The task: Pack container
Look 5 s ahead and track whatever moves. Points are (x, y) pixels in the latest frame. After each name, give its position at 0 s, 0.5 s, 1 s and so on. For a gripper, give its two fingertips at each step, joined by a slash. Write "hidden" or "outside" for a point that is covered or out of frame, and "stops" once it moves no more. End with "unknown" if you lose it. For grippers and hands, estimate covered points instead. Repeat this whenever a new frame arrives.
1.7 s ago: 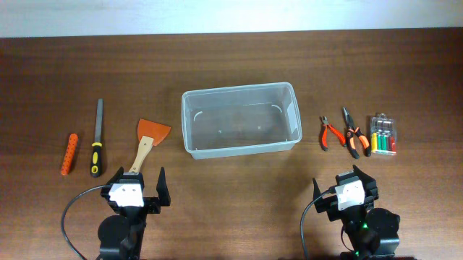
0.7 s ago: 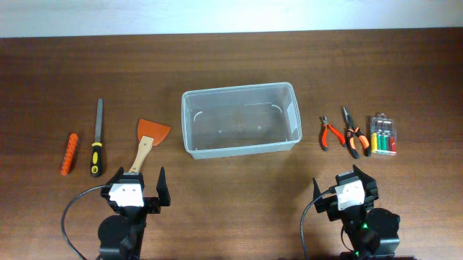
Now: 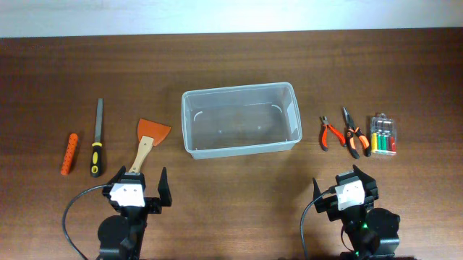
robot's left gripper: (126, 167)/(164, 168) (125, 163)/(163, 164) (80, 104)/(124, 97) (107, 120)/(144, 114) (122, 131)/(155, 132) (125, 128)/(155, 134) (131, 135)/(156, 142) (131, 140)/(157, 146) (139, 138)/(159, 145) (141, 144)/(163, 152) (145, 142)/(162, 150)
robot's right gripper: (315, 179)/(352, 167) (314, 170)/(352, 156) (320, 143)/(359, 127) (308, 115)/(341, 106) (360, 91)/(394, 106) (385, 106)/(417, 128) (380, 107)/(411, 128) (380, 105)/(411, 126) stops

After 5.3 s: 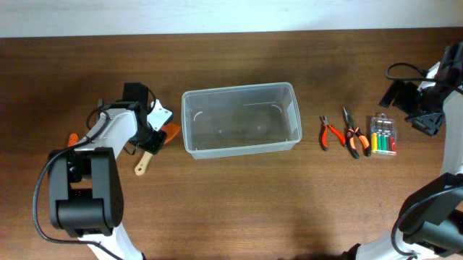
orange scraper with wooden handle: (157, 144) (148, 123) (173, 81) (250, 101) (234, 113) (226, 118) stops
robot's left gripper: (150, 143)/(160, 148) (143, 143)/(151, 147) (173, 56)/(181, 65) (243, 89)/(244, 100) (226, 100)/(228, 115) (210, 93)/(227, 119) (98, 100)/(137, 104) (85, 152)/(118, 144) (90, 155)/(121, 151) (96, 150)/(115, 149) (99, 150)/(110, 149)

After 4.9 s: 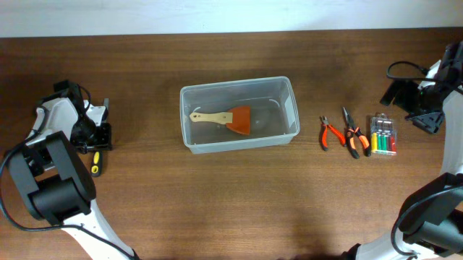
metal file with black and yellow handle: (101, 139) (103, 139) (104, 139) (176, 96) (245, 71) (240, 98) (235, 96) stops
robot's left gripper: (98, 150)/(112, 149) (100, 149)/(109, 149) (102, 151)/(108, 151) (104, 84)/(111, 85) (229, 72)/(230, 78) (225, 97)/(226, 101) (207, 76)/(221, 104) (58, 73)/(102, 84) (56, 155)/(87, 149) (65, 157)/(87, 156) (68, 156)/(84, 156)

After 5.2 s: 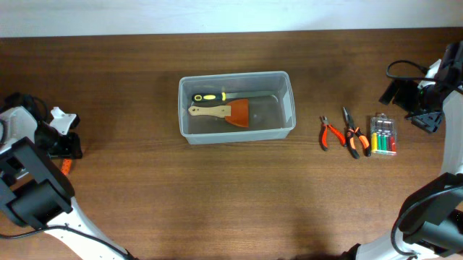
orange socket holder strip: (70, 154) (77, 157) (149, 115) (232, 66) (244, 82) (256, 97) stops
robot's left gripper: (71, 156)/(82, 156) (78, 160)/(81, 160) (91, 81)/(95, 82) (249, 68)/(249, 72) (259, 89)/(260, 105) (245, 56)/(257, 87) (58, 41)/(107, 46) (28, 72)/(72, 61) stops
robot's right gripper: (381, 100)/(412, 120) (381, 100)/(412, 120) (381, 100)/(412, 120) (380, 102)/(411, 123) (379, 105)/(410, 126) (379, 102)/(409, 122) (333, 106)/(369, 108) (321, 125)/(346, 127) (316, 134)/(337, 135) (315, 142)/(331, 143) (319, 140)/(327, 141)

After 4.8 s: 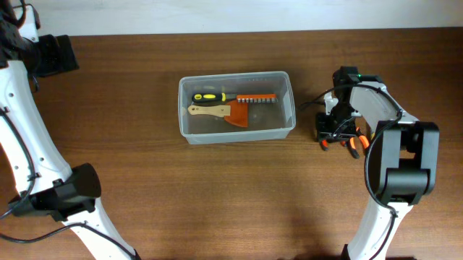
small red cutting pliers: (331, 134) (332, 132) (337, 103) (262, 94) (232, 104) (219, 118) (211, 126) stops
robot's right gripper: (318, 141)/(328, 142) (321, 139)/(326, 140) (328, 114)/(329, 114) (248, 84)/(248, 83) (217, 119)/(217, 118) (225, 123)/(227, 114) (361, 55)/(390, 53) (352, 117)/(370, 121) (348, 142)/(366, 144) (349, 142)/(366, 144) (338, 135)/(358, 139)

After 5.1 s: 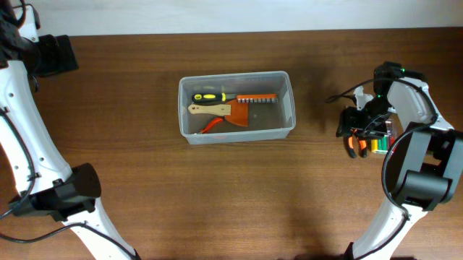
orange and black long-nose pliers: (354, 134) (354, 134) (353, 133) (354, 133) (353, 120) (350, 97) (348, 75) (291, 98) (250, 120) (252, 122) (253, 123)
robot's right gripper: (338, 135)/(357, 139) (335, 135)/(353, 138) (333, 135)/(348, 138) (337, 135)/(350, 140) (340, 136)/(349, 140) (341, 136)/(346, 138) (343, 84)/(344, 84) (236, 103)/(236, 102) (253, 125)/(255, 121) (264, 110)/(277, 94) (394, 70)/(438, 74)

